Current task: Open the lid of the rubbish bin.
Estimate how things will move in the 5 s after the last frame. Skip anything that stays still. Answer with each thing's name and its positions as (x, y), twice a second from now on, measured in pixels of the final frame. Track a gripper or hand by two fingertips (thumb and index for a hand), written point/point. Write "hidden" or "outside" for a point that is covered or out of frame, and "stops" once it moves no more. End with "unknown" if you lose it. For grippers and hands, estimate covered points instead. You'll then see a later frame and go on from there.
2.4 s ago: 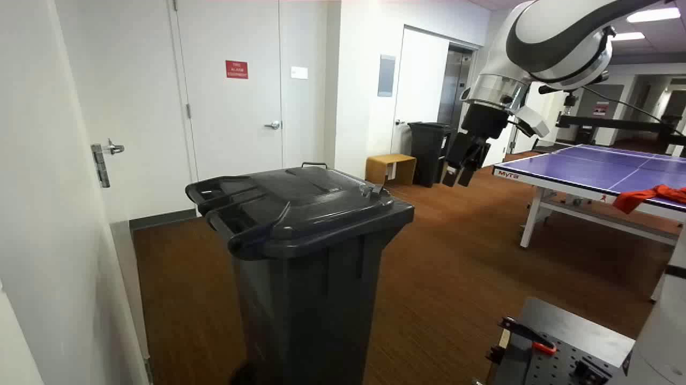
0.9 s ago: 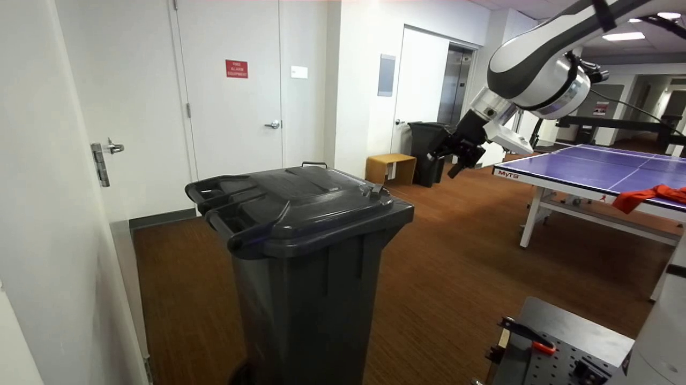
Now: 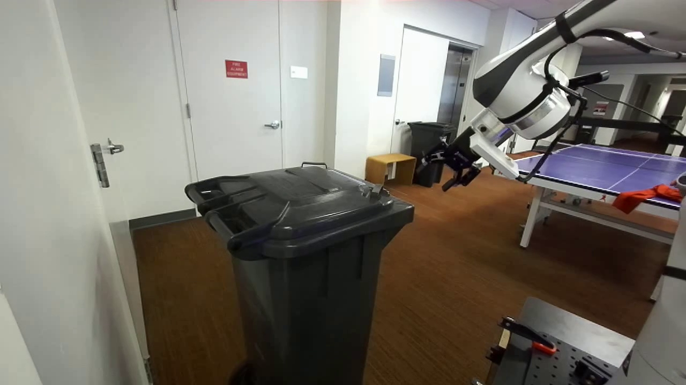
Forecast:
white VR controller: (684, 185) hidden hidden hidden hidden hidden (676, 194) (672, 207) (668, 209) (666, 213) (666, 218)
gripper: (442, 188)/(420, 173) (429, 183)/(413, 158) (423, 184)/(408, 159) (426, 193)/(410, 170) (417, 187)/(406, 163) (407, 205)/(396, 180) (405, 200)/(394, 174) (394, 190)/(385, 167) (382, 198)/(372, 178) (383, 194)/(375, 175) (379, 193)/(372, 175)

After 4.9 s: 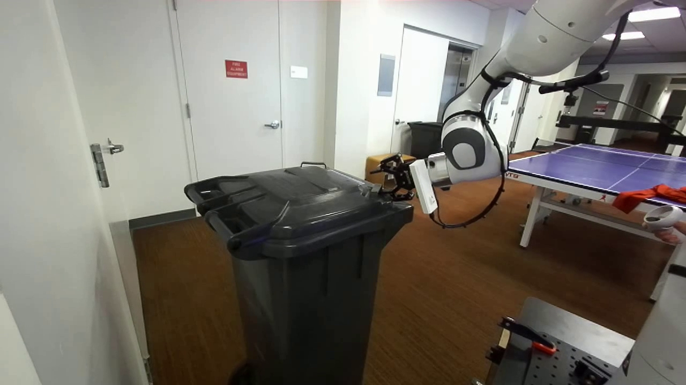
dark grey bin lid: (303, 199) (302, 199) (302, 199) (301, 199) (301, 198) (301, 195) (300, 189) (298, 181) (294, 173) (292, 167) (290, 160)
white VR controller: (665, 220) (671, 211) (671, 206) (671, 204) (674, 203) (670, 185) (657, 167) (640, 157) (640, 150) (644, 145) (667, 141)
human hand: (670, 222)/(655, 232) (677, 214)/(666, 225) (676, 210)/(663, 220) (674, 207)/(660, 217) (676, 205)/(663, 214) (671, 186)/(656, 194) (657, 168)/(640, 174) (639, 157)/(624, 163) (639, 149)/(622, 156) (643, 141)/(628, 146) (664, 144)/(649, 147)
gripper: (379, 193)/(372, 175) (378, 193)/(371, 176) (367, 196)/(360, 178) (366, 196)/(361, 181) (367, 194)/(365, 190) (367, 192)/(366, 188) (367, 180)/(366, 176) (364, 161)/(363, 158) (360, 148)/(358, 145) (357, 140)/(355, 137) (352, 126)/(350, 122)

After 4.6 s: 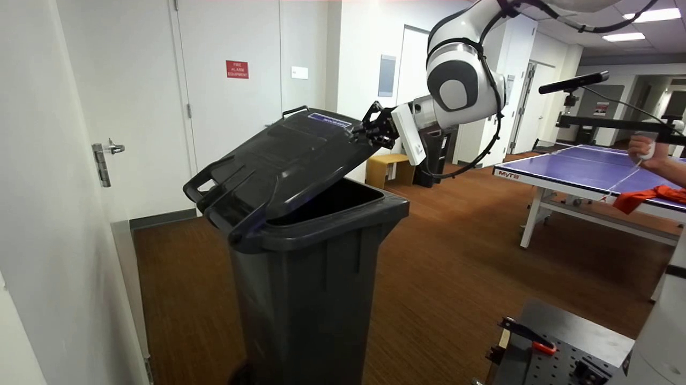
dark grey bin lid: (292, 166) (289, 159) (288, 156) (288, 154) (281, 146) (269, 138) (253, 132) (238, 126) (225, 119) (218, 113) (215, 110)
dark grey wheeled rubbish bin: (302, 286) (303, 286) (303, 287) (303, 287) (303, 287) (298, 285) (290, 283) (282, 283) stops
white VR controller: (645, 144) (673, 140) hidden hidden (676, 160) (669, 165) hidden hidden hidden hidden hidden
human hand: (644, 139)/(629, 143) (668, 145)/(654, 148) outside outside (673, 161)/(657, 156) (666, 166)/(646, 165) outside outside outside outside outside
gripper: (356, 138)/(354, 134) (351, 123)/(350, 120) (351, 119)/(349, 116) (353, 120)/(351, 116) (342, 95)/(340, 91) (325, 78)/(323, 74) (304, 70)/(301, 67) (294, 58)/(291, 54) (279, 42)/(276, 39) (264, 29)/(260, 27) (257, 26)/(248, 24)

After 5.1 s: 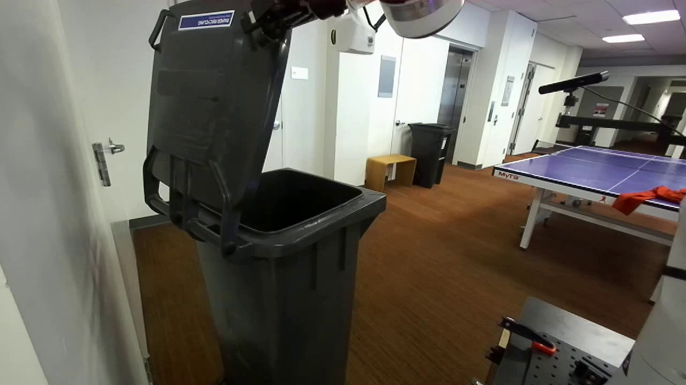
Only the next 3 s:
dark grey bin lid: (214, 110) (215, 110) (198, 105) (181, 103) (155, 107) (149, 108) (146, 108)
gripper: (258, 29)/(243, 27) (257, 33)/(228, 41) (225, 15)/(194, 33) (198, 6)/(175, 40) outside/(137, 14) outside outside

